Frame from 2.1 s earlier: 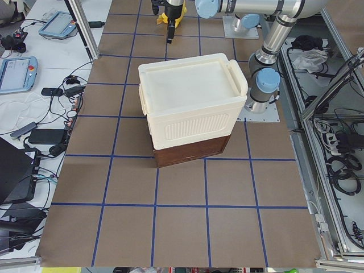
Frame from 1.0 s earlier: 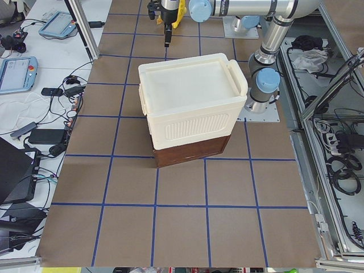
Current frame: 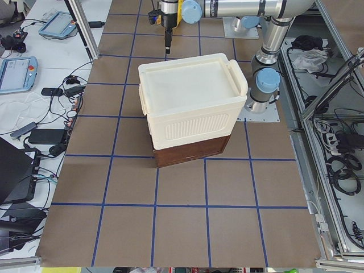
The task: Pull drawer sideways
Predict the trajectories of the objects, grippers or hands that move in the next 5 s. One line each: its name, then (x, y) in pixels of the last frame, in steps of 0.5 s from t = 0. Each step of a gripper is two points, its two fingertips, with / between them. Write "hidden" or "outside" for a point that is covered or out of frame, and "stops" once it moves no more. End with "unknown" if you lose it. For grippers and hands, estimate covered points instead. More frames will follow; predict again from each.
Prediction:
black gripper: (168, 53)/(168, 49) (167, 64)/(169, 59) (166, 75)/(169, 70) (169, 85)/(172, 80) (171, 95)/(176, 91) (172, 101)/(177, 96) (172, 103)/(178, 99) (172, 105)/(177, 101) stops

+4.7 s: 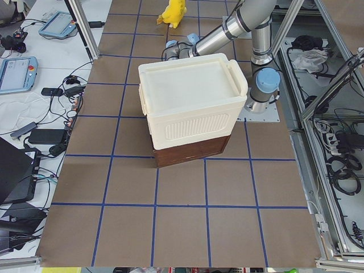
black gripper: (171, 106)/(177, 102) (171, 107)/(177, 103) (172, 107)/(177, 103) (172, 107)/(177, 103) (172, 107)/(177, 103) (171, 106)/(177, 102) (171, 105)/(177, 101) (172, 101)/(177, 97) (172, 98)/(178, 94) (173, 95)/(178, 91) (173, 94)/(179, 90)

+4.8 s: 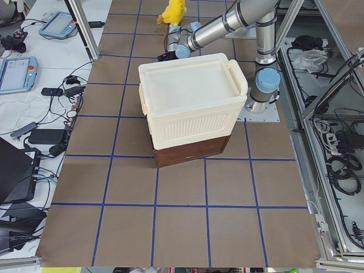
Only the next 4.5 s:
black gripper: (173, 94)/(179, 90) (173, 93)/(179, 89) (173, 92)/(179, 88) (171, 83)/(177, 79) (168, 67)/(174, 62) (167, 51)/(172, 46) (171, 40)/(172, 35) (171, 42)/(172, 37) (172, 44)/(172, 40) (171, 46)/(172, 41)

